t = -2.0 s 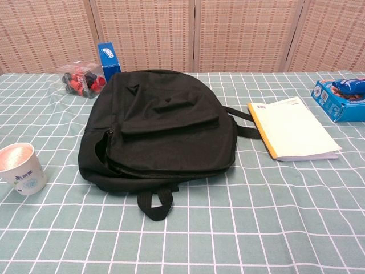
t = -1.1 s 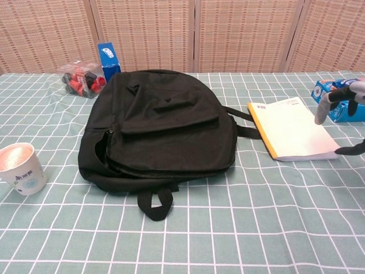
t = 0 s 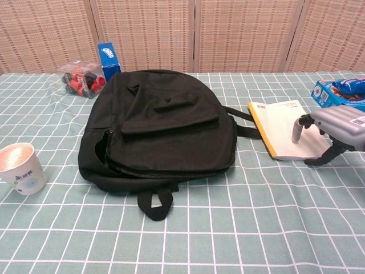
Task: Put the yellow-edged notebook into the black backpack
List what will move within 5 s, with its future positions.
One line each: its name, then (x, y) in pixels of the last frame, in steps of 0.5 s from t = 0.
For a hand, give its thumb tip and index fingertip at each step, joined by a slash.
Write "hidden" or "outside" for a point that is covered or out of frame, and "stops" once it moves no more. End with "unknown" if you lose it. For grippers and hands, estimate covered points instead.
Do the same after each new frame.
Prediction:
yellow-edged notebook: (292, 131) (290, 128) (288, 120) (299, 107) (308, 99) (315, 59) (325, 26) (327, 29) (325, 31) (310, 39) (272, 62)
black backpack: (158, 132) (158, 132) (158, 132) (158, 132) (158, 132) (158, 132) (158, 132) (158, 132) (158, 132) (158, 131) (157, 111)
left robot hand: outside outside outside outside outside (38, 130)/(76, 78) (107, 154)/(144, 113) (131, 172)/(159, 140) (139, 154)/(152, 141) (141, 100)/(147, 95) (127, 43)/(133, 42)
right robot hand: (305, 162)/(295, 142) (300, 157)/(294, 142) (302, 133)/(299, 129) (310, 103)/(306, 98) (319, 78)/(315, 70) (343, 28)/(338, 18) outside outside outside outside (302, 22)/(292, 10)

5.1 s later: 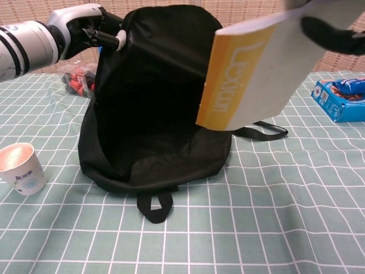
yellow-edged notebook: (263, 67) (202, 92) (190, 119) (195, 142) (189, 140) (177, 134) (173, 132) (174, 119) (171, 110) (170, 112) (169, 116)
black backpack: (157, 106) (156, 107) (155, 106) (154, 105) (152, 104) (150, 103) (148, 103) (147, 102) (146, 101) (143, 101) (146, 121)
left robot hand: (123, 32)/(130, 32) (120, 33)/(127, 33) (116, 34)/(123, 34) (110, 34)/(116, 34) (104, 35)/(111, 35) (99, 35)/(106, 35) (94, 34)/(100, 33) (90, 32)/(97, 31) (87, 30)/(94, 30) (81, 27)/(88, 27) (94, 59)/(107, 51)
right robot hand: (302, 22)/(292, 10) (210, 68)/(197, 65) (188, 117)/(178, 115) (191, 154)/(181, 152) (181, 152)/(168, 150) (167, 143)/(151, 142) (171, 140)/(157, 140) (179, 125)/(167, 122) (170, 112)/(156, 105) (182, 113)/(161, 104) (220, 124)/(158, 73)

